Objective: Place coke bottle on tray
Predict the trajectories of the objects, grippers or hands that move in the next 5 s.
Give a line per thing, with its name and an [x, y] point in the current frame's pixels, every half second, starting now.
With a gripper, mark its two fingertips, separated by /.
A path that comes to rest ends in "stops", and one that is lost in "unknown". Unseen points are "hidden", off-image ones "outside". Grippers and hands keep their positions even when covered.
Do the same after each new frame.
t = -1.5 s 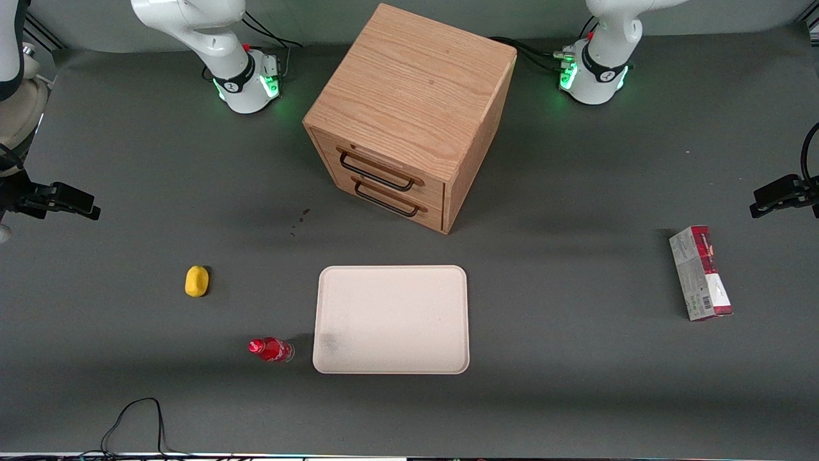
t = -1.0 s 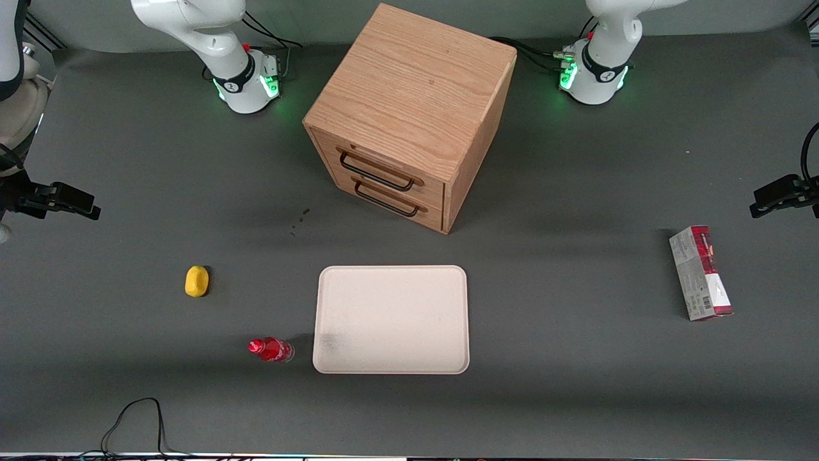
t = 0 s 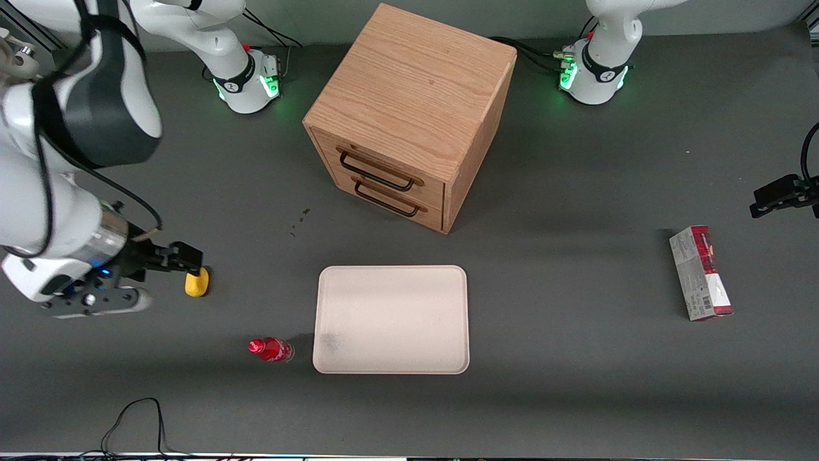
red coke bottle: [271, 350] [271, 350] [271, 350] [271, 350] [271, 350] [271, 350] [271, 350] [271, 350] [270, 346] [247, 328] [208, 285]
gripper: [147, 277]/[198, 272] [189, 302]/[238, 297] [205, 332]/[249, 328] [221, 349]/[262, 344] [240, 356]/[280, 352] [241, 356]/[281, 352] [241, 352]/[280, 347] [250, 351]/[275, 348] [254, 344]/[267, 342] [227, 325]/[242, 323] [182, 278]/[199, 276]

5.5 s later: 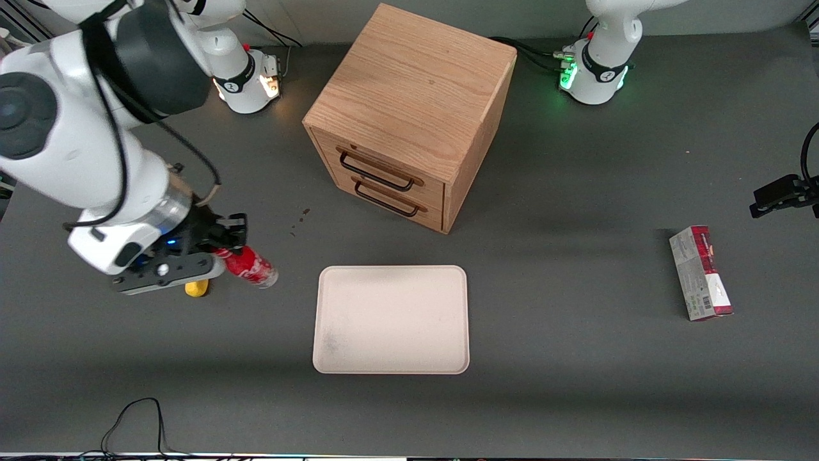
red coke bottle: [248, 265] [298, 282] [322, 321] [329, 335] stops
gripper: [222, 254]/[240, 251] [279, 267]/[296, 264] [303, 320]/[318, 317] [314, 330]/[328, 328] [309, 334]/[330, 331] [278, 317]/[321, 311] [194, 261]/[245, 255] [86, 238]/[140, 232] [59, 219]/[111, 214] [52, 208]/[104, 204] [51, 206]/[102, 202]

